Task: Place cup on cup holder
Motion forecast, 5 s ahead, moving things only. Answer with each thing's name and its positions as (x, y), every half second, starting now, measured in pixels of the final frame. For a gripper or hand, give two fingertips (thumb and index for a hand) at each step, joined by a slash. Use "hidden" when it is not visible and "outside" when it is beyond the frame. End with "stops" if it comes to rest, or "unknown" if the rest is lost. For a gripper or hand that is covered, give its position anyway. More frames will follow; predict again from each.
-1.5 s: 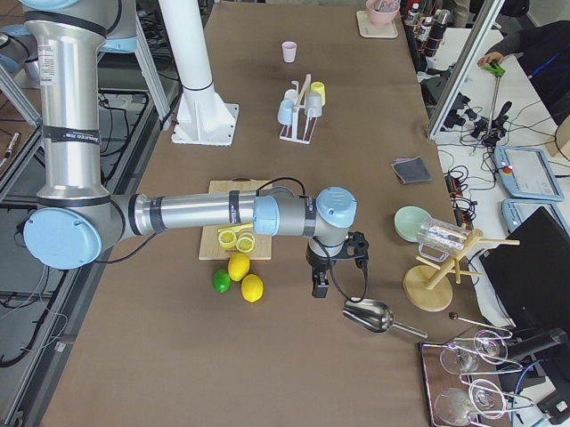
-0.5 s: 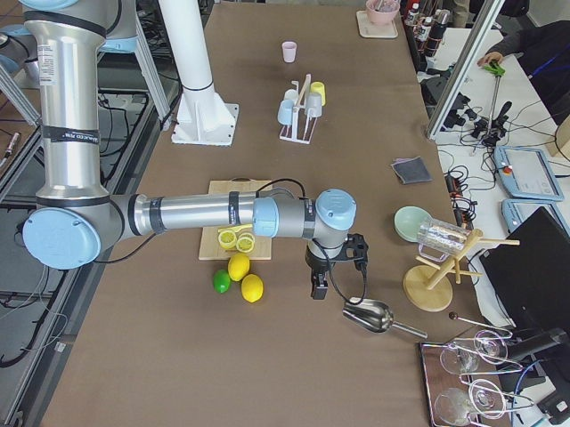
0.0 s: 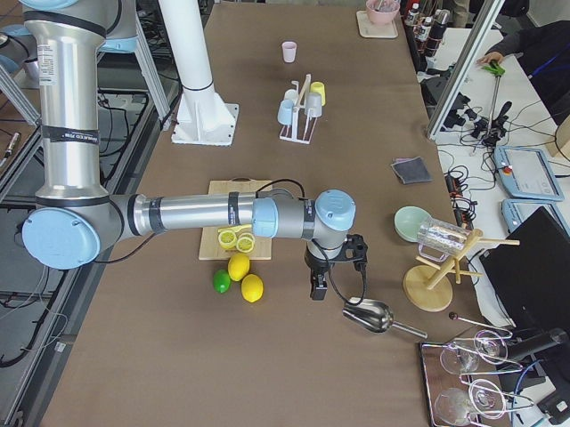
person's hand: (490, 63)/(479, 64) (490, 63)/(480, 65) (490, 63)/(480, 66) (507, 57)/(498, 60) (528, 48)/(521, 52) outside outside outside outside outside outside
robot's left gripper: outside outside outside outside outside (325, 0)/(320, 8) (330, 9)/(323, 16) (325, 15)/(319, 24) (316, 21)/(310, 30) (310, 29)/(301, 39) (306, 40)/(295, 47)
robot's right gripper: (312, 265)/(314, 295) (312, 265)/(315, 295) (312, 266)/(314, 295) (316, 253)/(321, 282) (326, 216)/(333, 242) (331, 183)/(340, 205) (341, 172)/(352, 192) (351, 175)/(365, 194) (345, 178)/(361, 194) (340, 191)/(359, 205) (338, 195)/(356, 208)

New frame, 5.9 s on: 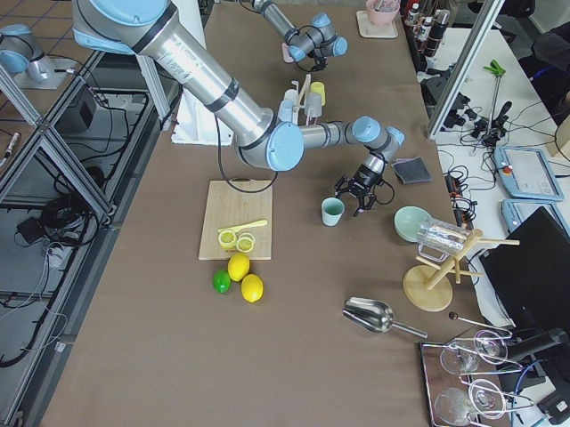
pink cup: (289, 52) hidden hidden hidden hidden (293, 49) (299, 44) (305, 40) (311, 34) (307, 45) (295, 57)
mint green cup: (332, 212) (332, 212) (332, 212) (332, 212) (332, 212) (332, 212) (336, 209) (339, 206) (348, 190) (363, 163) (378, 147)
robot's left gripper: (300, 50)/(289, 54) (294, 48)/(283, 53) (291, 44)/(280, 49) (290, 44)/(279, 49) (289, 42)/(280, 46) (291, 41)/(283, 44) (295, 40)/(286, 44) (304, 45)/(294, 49) (314, 40)/(303, 43) (312, 51)/(302, 55) (298, 64)/(288, 69)
robot's right gripper: (334, 203)/(353, 216) (331, 202)/(349, 216) (326, 201)/(344, 215) (324, 204)/(342, 218) (323, 207)/(342, 221) (322, 209)/(341, 222) (321, 212)/(339, 226) (325, 210)/(339, 221) (337, 193)/(352, 203) (353, 165)/(368, 175) (371, 148)/(387, 157)

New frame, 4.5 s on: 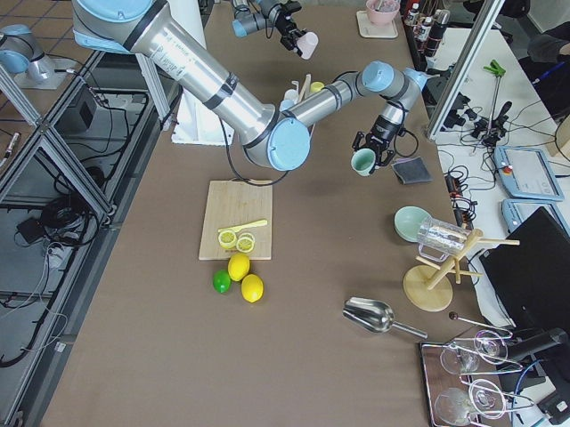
pink cup: (306, 45) (294, 58) (293, 63) (294, 68) (293, 70) (293, 71) (292, 72) (293, 73) (293, 73) (292, 79) (291, 85)
mint green cup: (363, 162) (378, 146) (381, 135) (382, 125) hidden hidden hidden hidden hidden hidden hidden
robot's left gripper: (311, 52)/(301, 56) (297, 65)/(288, 69) (298, 72)/(289, 77) (298, 75)/(289, 80) (297, 79)/(288, 83) (297, 81)/(288, 86) (297, 79)/(288, 84) (297, 80)/(288, 84) stops
robot's right gripper: (353, 164)/(369, 174) (372, 147)/(387, 157) (377, 131)/(393, 140) (379, 115)/(395, 124) (367, 100)/(382, 108) (354, 89)/(368, 98) (335, 85)/(349, 94) (323, 85)/(336, 94) (318, 87)/(330, 97) (314, 89)/(327, 98) (312, 89)/(325, 98)

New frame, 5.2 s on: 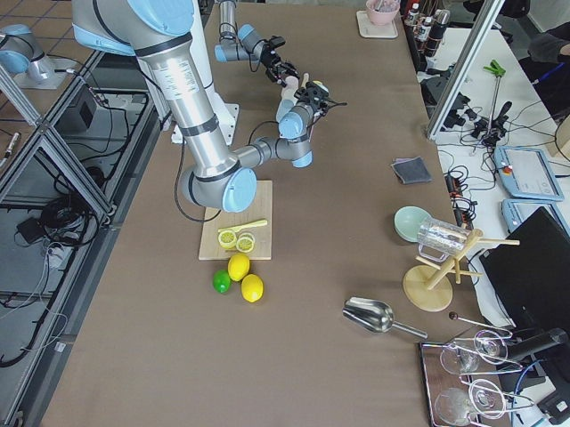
person's hand: outside outside outside outside outside outside outside (528, 73)/(521, 80) (503, 72)/(494, 77) stops
robot's left gripper: (298, 80)/(286, 86) (292, 67)/(280, 73) (283, 60)/(270, 67) (292, 50)/(283, 58) (304, 19)/(303, 29) outside/(315, 5) outside outside outside outside outside
robot's right gripper: (312, 90)/(325, 99) (312, 91)/(325, 100) (312, 88)/(329, 101) (327, 93)/(344, 107) (349, 116)/(363, 131) (363, 137)/(372, 153) (359, 156)/(365, 174) (343, 178)/(352, 197) (320, 204)/(329, 227) (299, 240)/(308, 268) (298, 257)/(307, 287)

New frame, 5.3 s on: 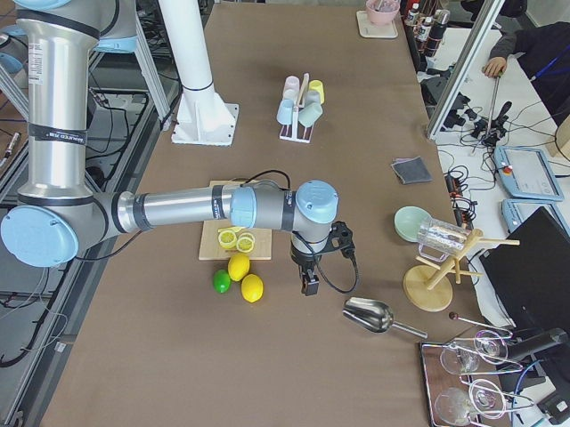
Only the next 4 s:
robot's right gripper: (297, 261)/(306, 290) (296, 263)/(305, 293) (296, 263)/(304, 293) (296, 265)/(304, 295) (296, 269)/(304, 300) (295, 270)/(303, 301) stops

